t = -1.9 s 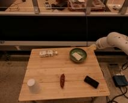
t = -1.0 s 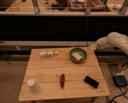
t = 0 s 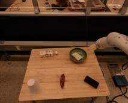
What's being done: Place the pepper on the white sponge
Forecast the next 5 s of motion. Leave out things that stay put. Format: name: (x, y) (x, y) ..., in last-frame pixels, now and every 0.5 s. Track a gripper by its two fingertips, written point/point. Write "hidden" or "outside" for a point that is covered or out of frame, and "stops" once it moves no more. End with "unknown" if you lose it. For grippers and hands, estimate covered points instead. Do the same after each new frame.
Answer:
robot's right gripper: (96, 42)/(88, 49) (96, 42)/(88, 49) (98, 49)/(91, 57) (99, 51)/(91, 59) (94, 54)/(86, 63) (79, 66)/(73, 78) (71, 69)/(64, 79) (71, 70)/(64, 79) (70, 70)/(64, 80) (69, 73)/(61, 82) (66, 74)/(59, 83)

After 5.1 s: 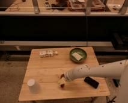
dark red pepper: (62, 81) (62, 81) (62, 81) (62, 81) (62, 83) (64, 82) (66, 82) (67, 78) (71, 75) (77, 72) (82, 68)
robot's right gripper: (66, 74)/(58, 83) (65, 75)/(57, 84) (65, 75)/(57, 84) (64, 75)/(57, 84) (62, 78)/(59, 82) (62, 78)/(60, 82) (61, 79)/(61, 80) (63, 74)/(62, 75) (64, 73)/(63, 74) (72, 68)/(72, 69) (78, 64)/(77, 65)

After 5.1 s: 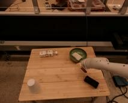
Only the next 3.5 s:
dark red pepper: (82, 68) (83, 65) (83, 63) (79, 56) (79, 54) stops
robot's right gripper: (78, 63)/(78, 64) (79, 61)/(79, 61) (79, 59)/(78, 59) (76, 53)/(75, 54) (74, 51)/(74, 51) (75, 51)/(74, 52) (75, 50)/(73, 53) (77, 49)/(72, 56)

